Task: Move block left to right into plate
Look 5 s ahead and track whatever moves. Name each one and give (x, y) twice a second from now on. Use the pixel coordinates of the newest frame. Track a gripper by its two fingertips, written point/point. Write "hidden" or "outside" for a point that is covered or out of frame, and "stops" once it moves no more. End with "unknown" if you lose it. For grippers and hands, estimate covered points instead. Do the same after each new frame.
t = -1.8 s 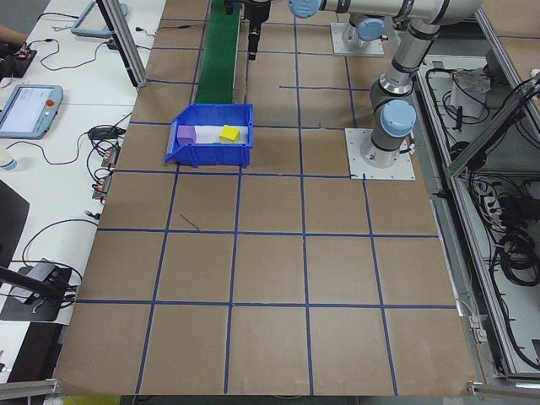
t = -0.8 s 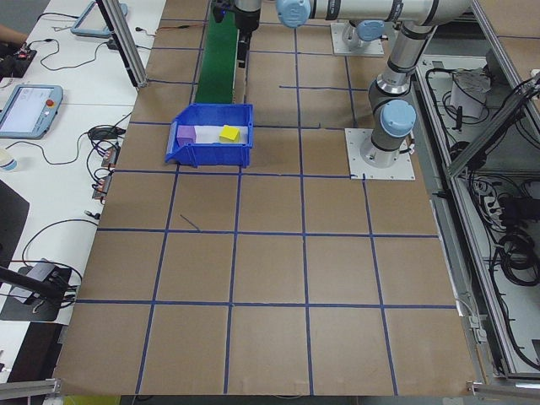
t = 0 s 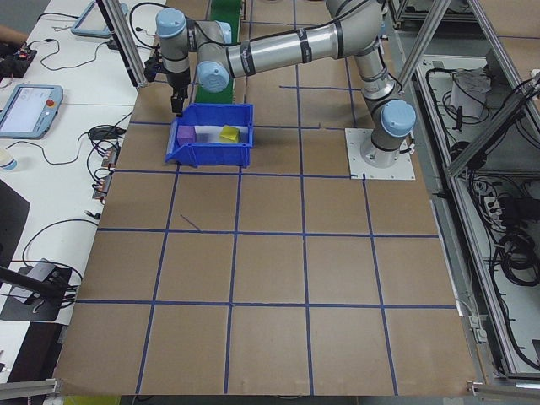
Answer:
purple block: (186, 135) (186, 135) (186, 135) (187, 131) (191, 115) (200, 97) (210, 80) (211, 78) (213, 77) (213, 77) hidden
black gripper: (177, 116)/(180, 109) (177, 126)/(180, 118) (178, 137)/(181, 128) (179, 140)/(182, 131) (183, 124)/(186, 116) (192, 106)/(195, 98) (203, 87)/(206, 80) (203, 79)/(206, 72) (203, 71)/(205, 64) (204, 70)/(207, 63) (210, 95)/(214, 88)

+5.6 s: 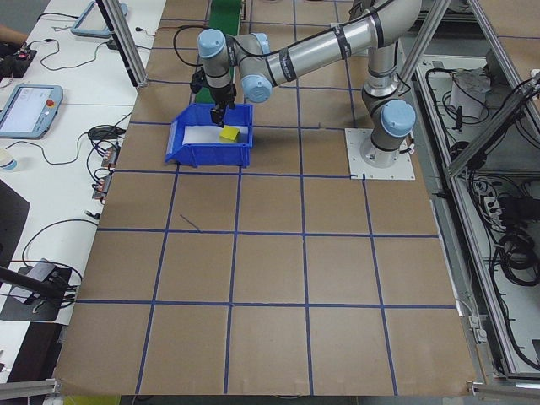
purple block: hidden hidden (217, 54) hidden hidden hidden hidden hidden hidden hidden (222, 19)
yellow block: (229, 135) (229, 135) (229, 135) (224, 115) (218, 91) (214, 76) (214, 80) (215, 84) (214, 84) (214, 81) (214, 75)
black gripper: (218, 126)/(224, 119) (219, 133)/(225, 126) (220, 140)/(227, 132) (216, 122)/(222, 113) (211, 97)/(215, 89) (208, 82)/(211, 74) (209, 86)/(212, 78) (210, 90)/(213, 82) (207, 82)/(210, 75) (217, 70)/(219, 64) (240, 56)/(241, 51)

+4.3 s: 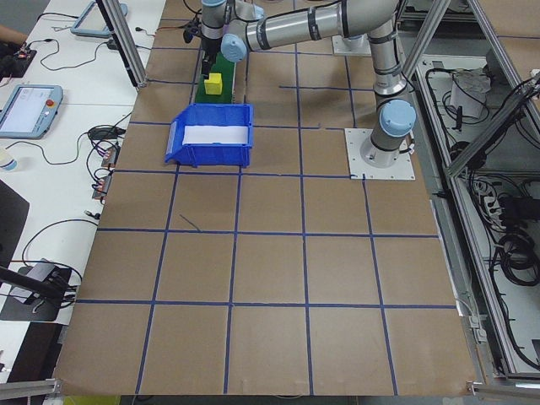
yellow block: (213, 84) (214, 78) (215, 73) (215, 68) (216, 63) (216, 58) (217, 53) (218, 49) (218, 44) (219, 40) (220, 35)
black gripper: (205, 78)/(208, 70) (229, 63)/(230, 57) (244, 54)/(245, 49) stops

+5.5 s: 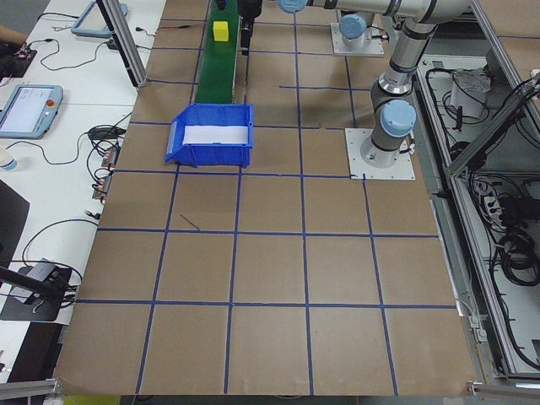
yellow block: (220, 31) (221, 28) (222, 24) (222, 19) (223, 15) hidden hidden hidden hidden hidden hidden

